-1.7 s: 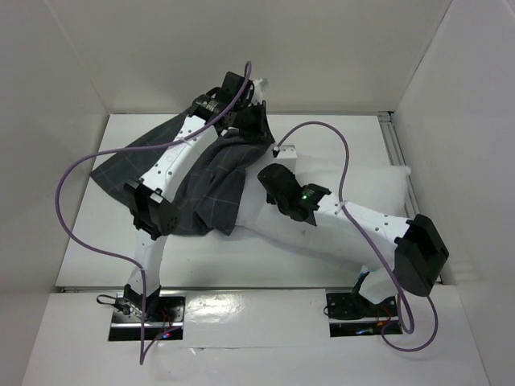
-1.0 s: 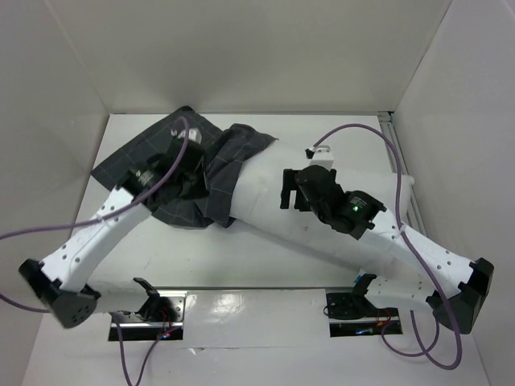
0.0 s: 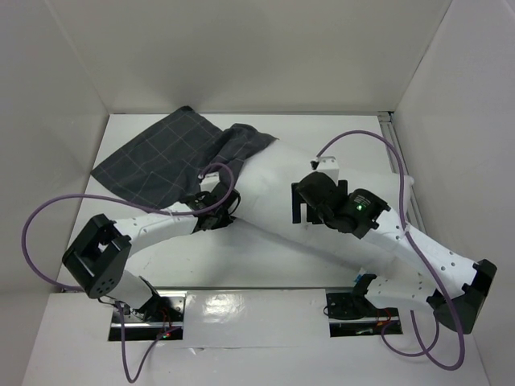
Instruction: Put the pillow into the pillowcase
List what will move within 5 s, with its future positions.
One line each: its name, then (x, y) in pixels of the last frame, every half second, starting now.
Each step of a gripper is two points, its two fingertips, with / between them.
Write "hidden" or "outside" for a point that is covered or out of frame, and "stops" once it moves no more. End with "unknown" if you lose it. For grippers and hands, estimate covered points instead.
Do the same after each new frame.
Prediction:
white pillow: (317, 203) (321, 194) (301, 197) (290, 198) (284, 197) (280, 197) (280, 197) (279, 197) (278, 198) (282, 204) (279, 208)
dark grey checked pillowcase: (181, 162) (179, 158) (171, 169) (168, 178) (167, 186) (166, 191) (166, 191) (165, 191) (166, 189) (175, 185) (176, 181)
robot's left gripper: (223, 220)/(223, 220) (236, 203)/(236, 203) (243, 201)/(243, 201) (248, 141)/(248, 141) (221, 223)/(239, 223) (213, 146)/(236, 142) (208, 150)/(226, 148) (213, 149)/(213, 149) (228, 148)/(228, 148) (275, 164)/(275, 164) (276, 154)/(279, 154)
robot's right gripper: (297, 212)/(328, 209) (299, 203)/(299, 203) (274, 200)/(274, 200) (285, 145)/(285, 145) (257, 214)/(262, 213) (300, 167)/(332, 172) (311, 178)/(341, 183) (350, 157)/(374, 171) (332, 190)/(334, 191) (328, 175)/(328, 175) (336, 200)/(337, 201)

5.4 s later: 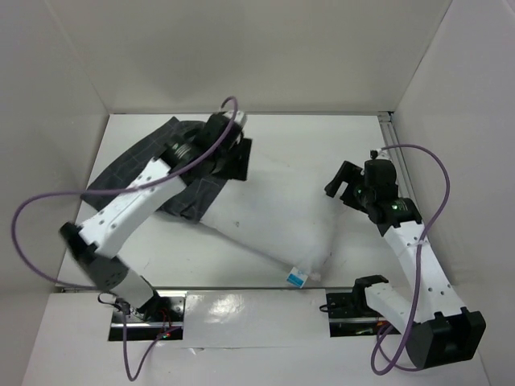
white pillow: (270, 205) (270, 205) (269, 205) (268, 204) (269, 194) (276, 178) (287, 164) (296, 164) (296, 188) (275, 195) (254, 178)
dark grey checked pillowcase: (164, 170) (164, 168) (165, 166) (166, 164) (168, 163) (174, 160) (184, 156) (194, 161) (183, 199) (169, 203) (148, 175)
robot's left gripper: (226, 169)/(247, 173) (182, 234)/(202, 232) (185, 215)/(199, 212) (195, 208)/(195, 208) (218, 199)/(218, 199) (266, 194)/(266, 194) (263, 166)/(263, 166) (284, 172)/(284, 172) (257, 192)/(257, 192) (251, 174)/(251, 174) (220, 129)/(248, 131)
robot's right gripper: (327, 188)/(350, 199) (321, 202)/(345, 213) (315, 221)/(339, 229) (309, 229)/(331, 237) (294, 235)/(294, 235) (304, 208)/(305, 208) (315, 194)/(316, 194) (320, 180)/(321, 181) (342, 194)/(343, 195) (334, 209)/(336, 209) (316, 139)/(338, 150)

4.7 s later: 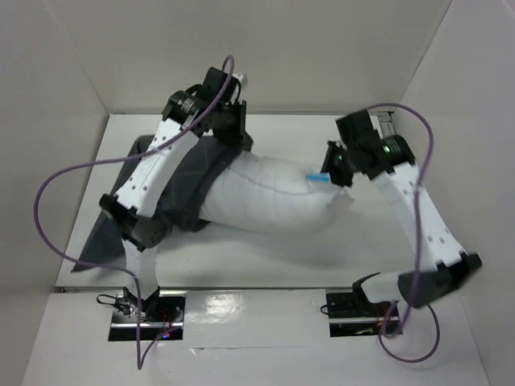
white pillow: (262, 193) (251, 176) (254, 206) (264, 226) (278, 203) (285, 196) (285, 196) (285, 195) (285, 195) (287, 192) (296, 189)
dark grey checked pillowcase: (163, 196) (144, 171) (147, 198) (157, 209) (174, 183) (174, 176) (174, 176) (174, 175) (174, 174) (175, 173) (183, 181)
robot's left gripper: (240, 140)/(247, 140) (206, 110)/(236, 111) (220, 184)/(242, 187) (240, 219)/(260, 223) (272, 173)/(294, 181) (228, 220)/(229, 221) (230, 233)/(238, 234) (222, 215)/(237, 217) (227, 214)/(230, 214) (231, 208)/(231, 208) (245, 192)/(245, 192)
robot's right gripper: (316, 183)/(320, 184) (327, 129)/(350, 141) (335, 142)/(361, 149) (310, 207)/(333, 213) (329, 197)/(329, 197) (331, 178)/(352, 191) (332, 182)/(355, 195) (332, 184)/(355, 197) (332, 184)/(355, 197) (331, 202)/(355, 214) (334, 206)/(334, 206)

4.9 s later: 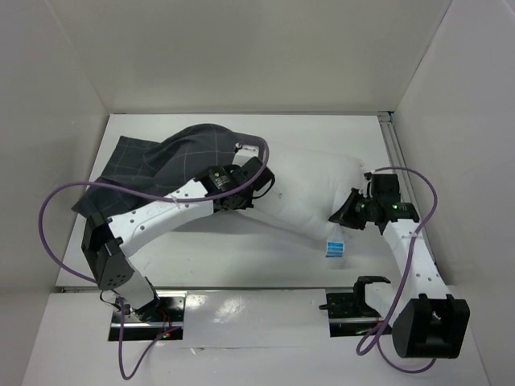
white pillow: (291, 190) (315, 187) (296, 213) (289, 191) (291, 179) (293, 172) (294, 169) (293, 169) (279, 196) (275, 203) (275, 203)
dark grey checked pillowcase: (175, 173) (212, 216) (190, 200) (198, 155) (195, 154) (193, 153) (195, 160) (195, 187) (178, 215) (174, 222) (174, 222)
robot's left gripper: (240, 198)/(240, 198) (289, 203)/(289, 203) (268, 158)/(268, 158) (254, 132)/(281, 138) (208, 159)/(236, 164) (192, 151)/(214, 152) (249, 155)/(249, 155) (287, 194)/(287, 194) (264, 170)/(289, 179) (213, 148)/(239, 150) (199, 156)/(226, 156)
robot's right gripper: (331, 219)/(331, 219) (359, 159)/(359, 159) (355, 196)/(355, 196) (344, 146)/(364, 160) (382, 129)/(406, 147) (349, 188)/(371, 204) (325, 192)/(325, 192) (318, 182)/(318, 182) (310, 207)/(329, 218) (317, 195)/(340, 207) (314, 184)/(339, 194)

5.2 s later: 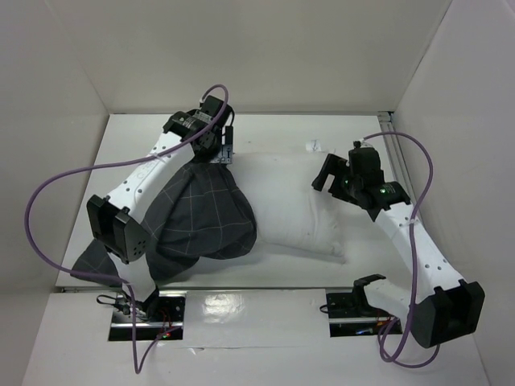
white pillow: (275, 203) (275, 203) (275, 203) (275, 202) (275, 201) (275, 201) (275, 202) (264, 215) (268, 214) (271, 208) (265, 202)
dark grey checked pillowcase: (174, 222) (174, 222) (174, 222) (174, 222) (174, 221) (175, 221) (175, 222) (218, 238) (212, 205) (200, 165) (202, 148)
robot's left gripper: (198, 161)/(224, 162) (203, 163)/(225, 164) (202, 162)/(226, 162) (210, 152)/(232, 152) (231, 157)/(231, 157) (221, 156)/(236, 158) (225, 165)/(225, 165) (311, 169)/(311, 169) (298, 166)/(298, 166) (288, 156)/(288, 156) (240, 154)/(268, 159)
robot's right gripper: (314, 183)/(339, 193) (319, 169)/(345, 179) (328, 169)/(353, 180) (331, 164)/(355, 176) (317, 168)/(328, 174) (315, 166)/(333, 175) (319, 173)/(323, 174) (317, 156)/(317, 156) (325, 175)/(325, 175) (319, 206)/(319, 206) (314, 186)/(337, 198)

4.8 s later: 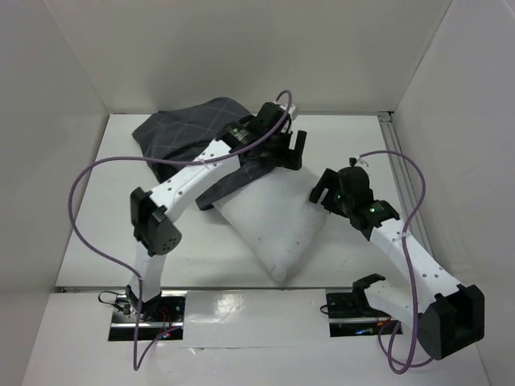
white pillow: (265, 203) (265, 200) (265, 199) (266, 199) (274, 195) (279, 192) (280, 187) (279, 189) (278, 190) (280, 184) (283, 174)
dark grey checked pillowcase: (203, 149) (201, 147) (201, 147) (201, 147) (201, 148) (194, 151) (191, 151) (193, 152) (193, 152) (196, 155) (200, 160)
robot's left gripper: (274, 159)/(299, 165) (191, 193)/(220, 194) (193, 212)/(218, 211) (200, 203)/(200, 203) (217, 201)/(217, 201) (246, 208)/(246, 208) (288, 202)/(288, 202) (206, 213)/(234, 214) (210, 211)/(236, 210) (207, 203)/(226, 202) (216, 198)/(216, 198)
robot's right gripper: (310, 193)/(330, 203) (316, 186)/(340, 197) (311, 191)/(336, 201) (302, 212)/(325, 220) (290, 240)/(311, 245) (286, 232)/(286, 232) (289, 218)/(290, 218) (295, 207)/(321, 213) (300, 205)/(327, 212) (299, 206)/(326, 212) (288, 232)/(312, 237)

